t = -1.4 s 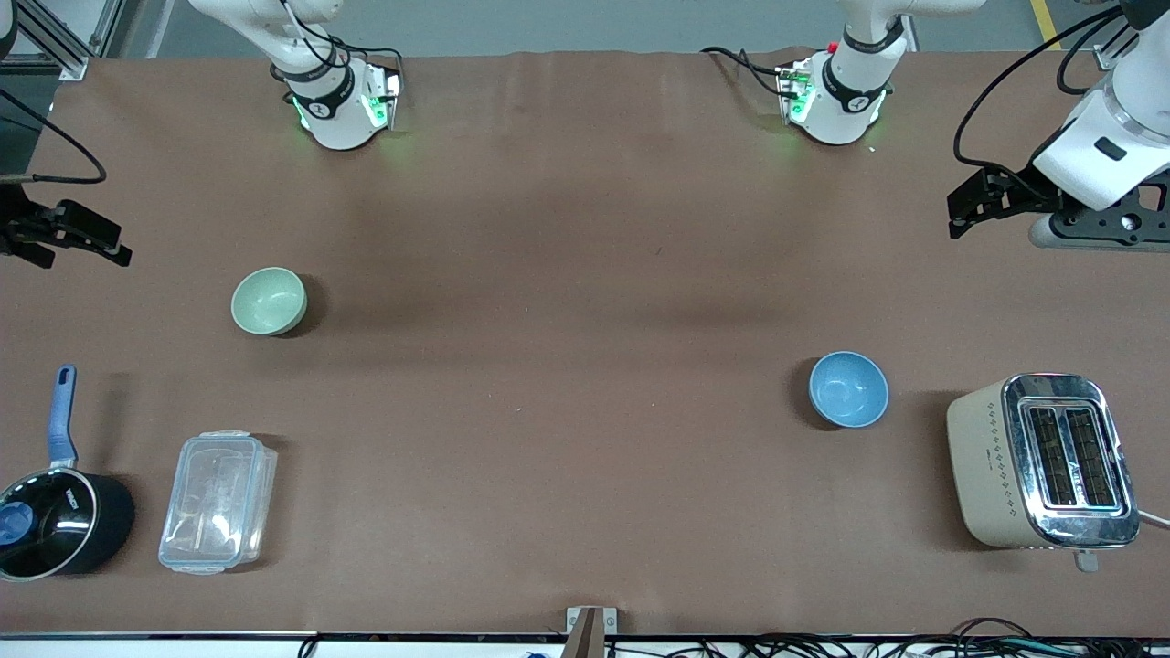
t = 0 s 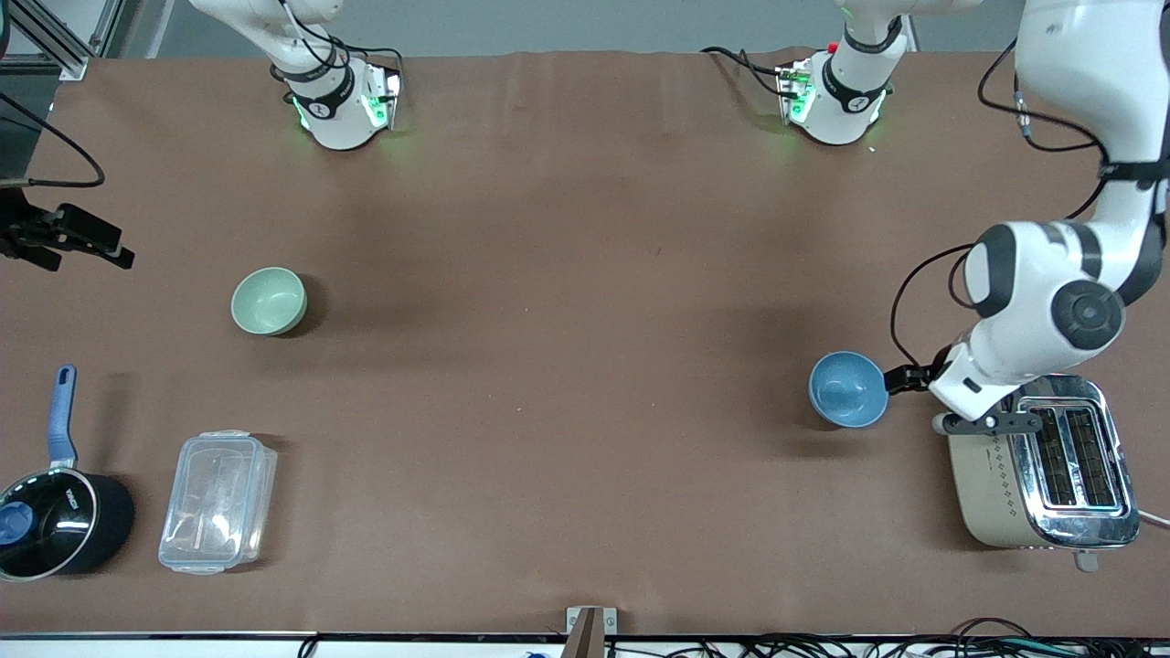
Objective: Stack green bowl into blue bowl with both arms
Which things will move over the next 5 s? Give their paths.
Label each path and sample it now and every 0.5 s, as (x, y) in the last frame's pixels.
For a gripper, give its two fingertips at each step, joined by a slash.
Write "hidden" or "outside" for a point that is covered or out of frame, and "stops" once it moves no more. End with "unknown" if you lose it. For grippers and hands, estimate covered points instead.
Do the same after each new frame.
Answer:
green bowl: (269, 302) (269, 302) (269, 302) (269, 302) (271, 301) (280, 299) (323, 284) (423, 255) (538, 254) (581, 278) (582, 301)
blue bowl: (848, 389) (834, 394) (821, 399) (763, 387) (639, 348) (581, 331) stops
robot's left gripper: (894, 390)/(949, 389) (872, 389)/(908, 389) (869, 394)/(877, 394) (804, 394)/(807, 394) (667, 334)/(669, 333) (608, 323)/(611, 322) (596, 324)/(614, 319) (664, 385)/(716, 366) (846, 362)/(916, 350) (944, 282)/(1025, 279) (951, 239)/(1032, 237)
robot's right gripper: (61, 264)/(129, 262) (68, 273)/(127, 274) (140, 321)/(189, 320) (203, 315)/(243, 312) (233, 313)/(254, 311) (249, 304)/(250, 304) (285, 285)/(287, 285) (393, 253)/(395, 252) (496, 257)/(499, 257) (541, 279)/(543, 279) (542, 298)/(548, 299)

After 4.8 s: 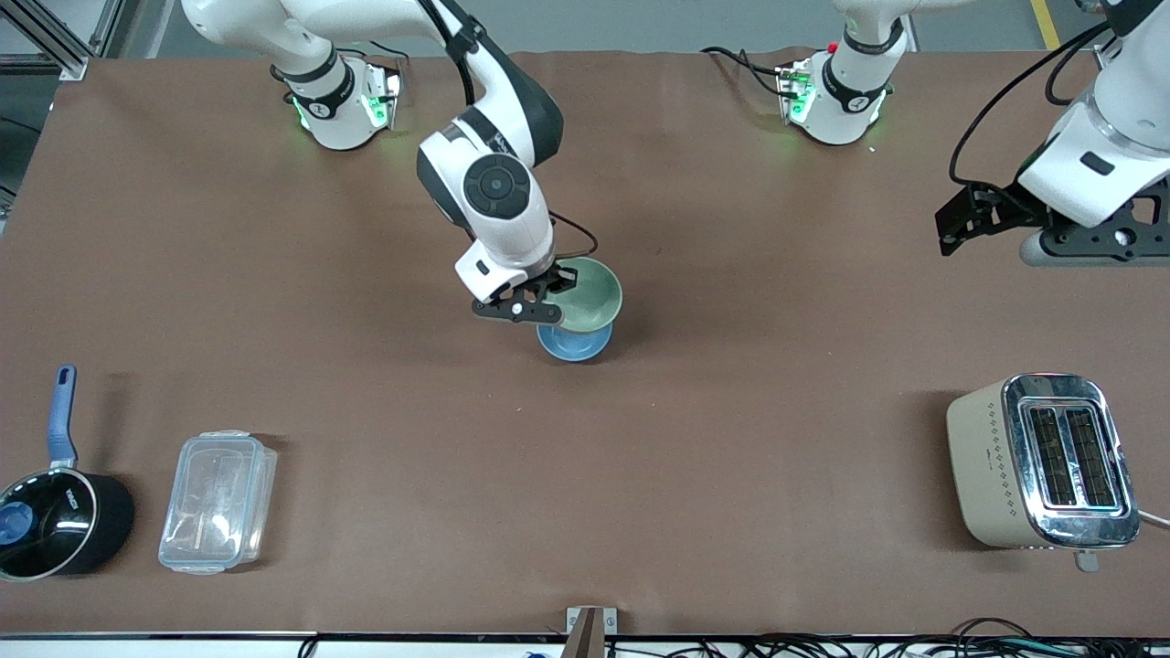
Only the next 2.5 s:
green bowl: (583, 294) (581, 313) (578, 318) stops
robot's right gripper: (541, 292)/(543, 293) (546, 304)/(552, 305) (546, 305)/(557, 306) (470, 292)/(521, 303) (293, 296)/(352, 312) (132, 282)/(195, 292)

